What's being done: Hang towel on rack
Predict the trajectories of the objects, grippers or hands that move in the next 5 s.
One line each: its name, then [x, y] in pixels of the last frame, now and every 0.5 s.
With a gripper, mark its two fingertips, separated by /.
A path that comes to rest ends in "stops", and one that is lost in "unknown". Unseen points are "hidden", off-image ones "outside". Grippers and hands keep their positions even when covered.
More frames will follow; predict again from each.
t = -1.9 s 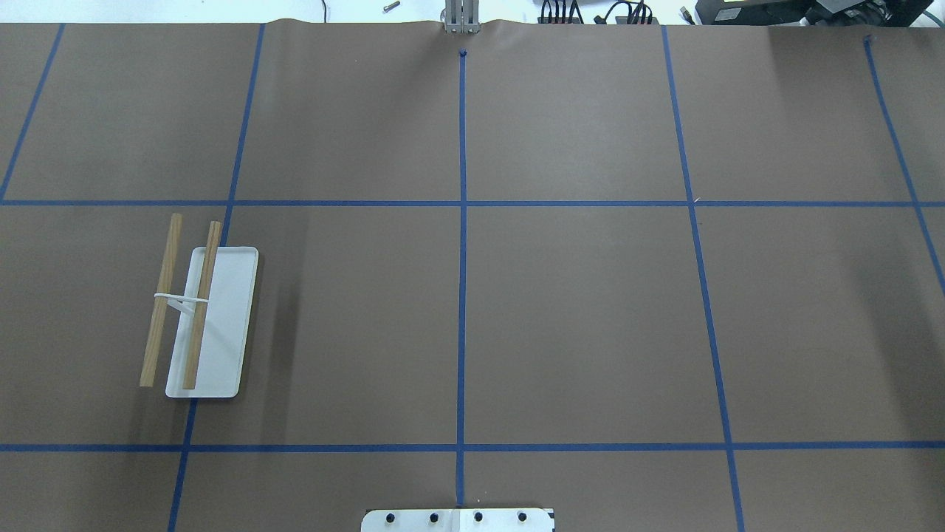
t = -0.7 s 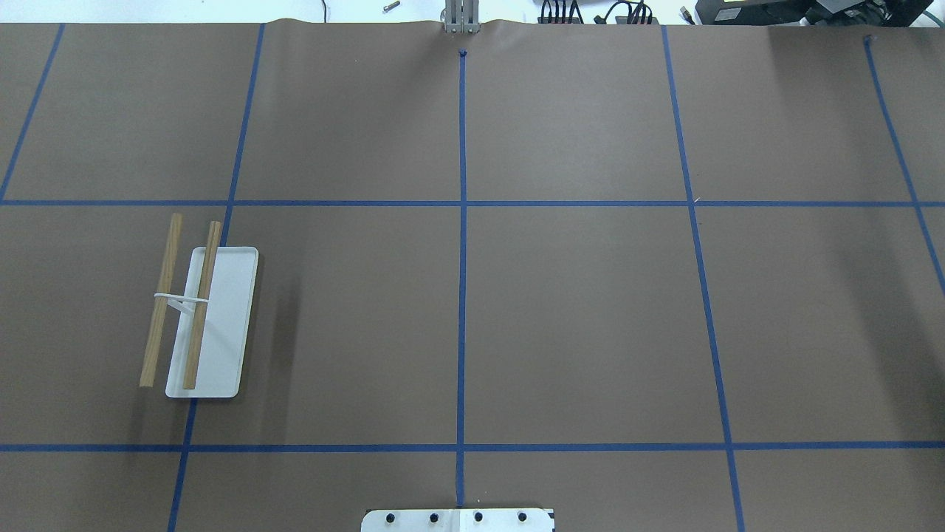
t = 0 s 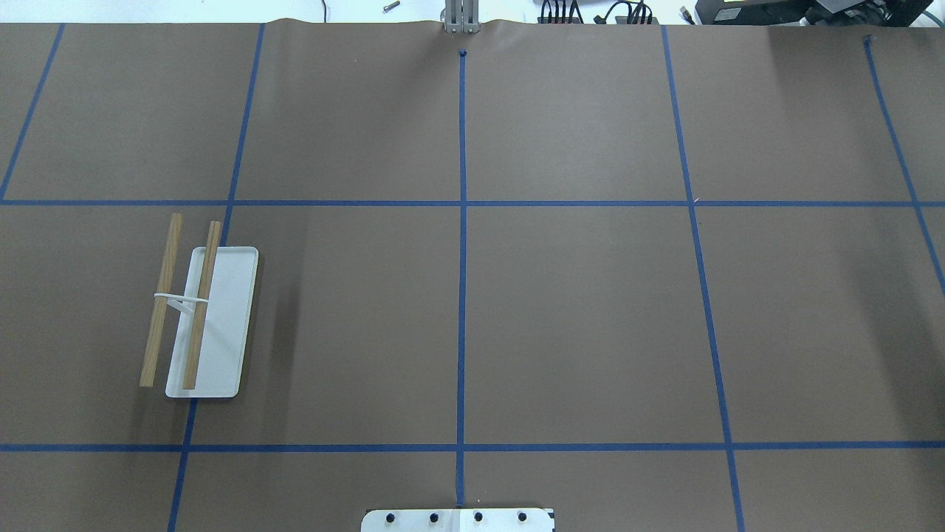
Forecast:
blue towel: hidden hidden hidden hidden hidden hidden hidden hidden [895, 186] [818, 142] [721, 136]
robot's right gripper: outside outside outside outside outside outside outside outside [941, 181]/[943, 180] [859, 117]/[861, 117] [741, 115]/[743, 114]

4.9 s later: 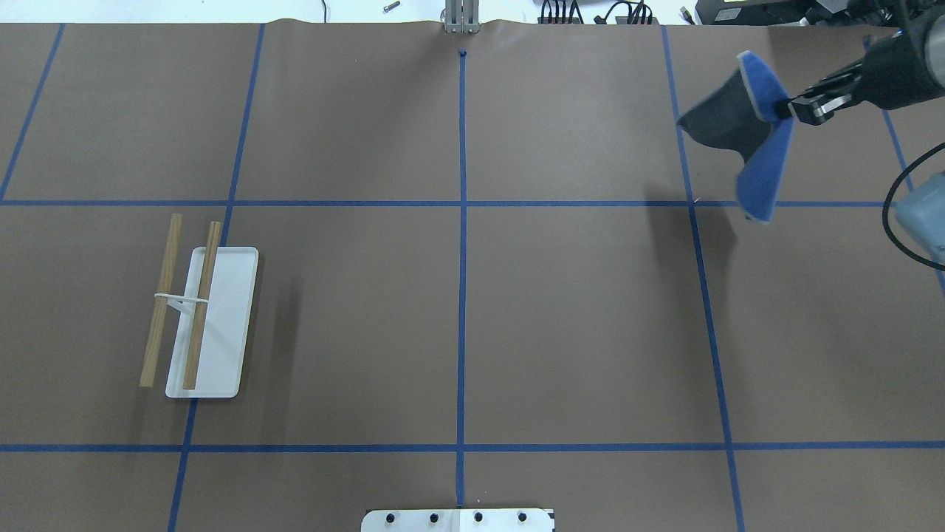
blue towel: [744, 130] [652, 155] [561, 180] [482, 206] [456, 227] [439, 237] [437, 240] [437, 242] [437, 243] [433, 251] [416, 262]
robot's left gripper: outside outside/[15, 68] [156, 112]/[200, 72] [288, 151]/[328, 97] [332, 175]/[370, 117] [371, 206]/[409, 151] [387, 208]/[419, 162] [401, 196]/[414, 177] [407, 187]/[408, 186] [408, 186]/[408, 186] [393, 190]/[393, 190]
robot's right gripper: [775, 112]/[776, 112] [637, 127]/[638, 127] [542, 164]/[544, 163] [489, 190]/[490, 189] [461, 214]/[462, 213] [448, 224]/[449, 222] [446, 227]/[448, 226] [448, 228]/[449, 227] [448, 229]/[449, 228] [437, 232]/[472, 208] [519, 171]/[578, 140]

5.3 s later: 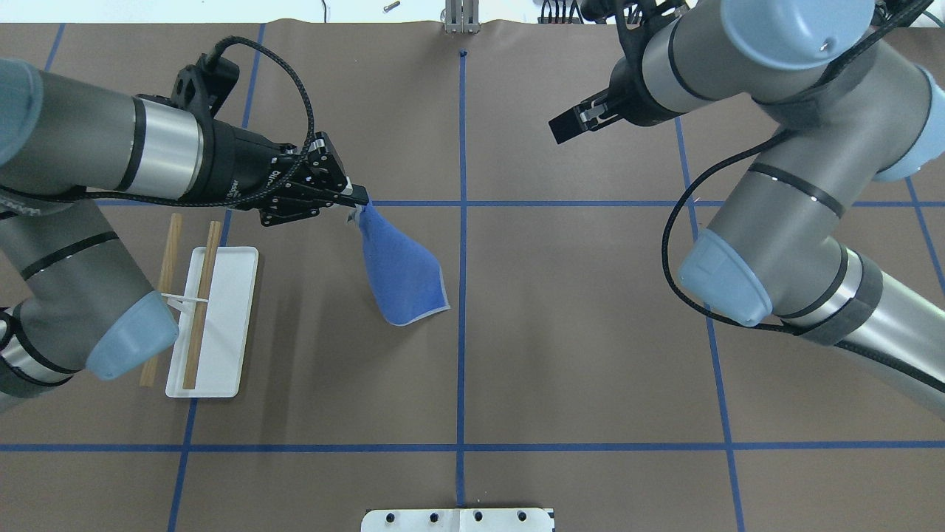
blue towel: [400, 269] [349, 257] [282, 258] [222, 243] [196, 242] [188, 249] [219, 254] stops
robot's left gripper: [363, 197]/[364, 197] [297, 172]/[297, 171] [226, 200]/[227, 200] [153, 190]/[153, 190] [89, 189]/[90, 190] [59, 217]/[60, 218] [23, 204]/[50, 224] outside outside outside outside
robot's right gripper: [561, 131]/[620, 104] [632, 82]/[688, 60] [760, 68]/[809, 44] [882, 79]/[926, 51] outside outside outside outside outside outside outside

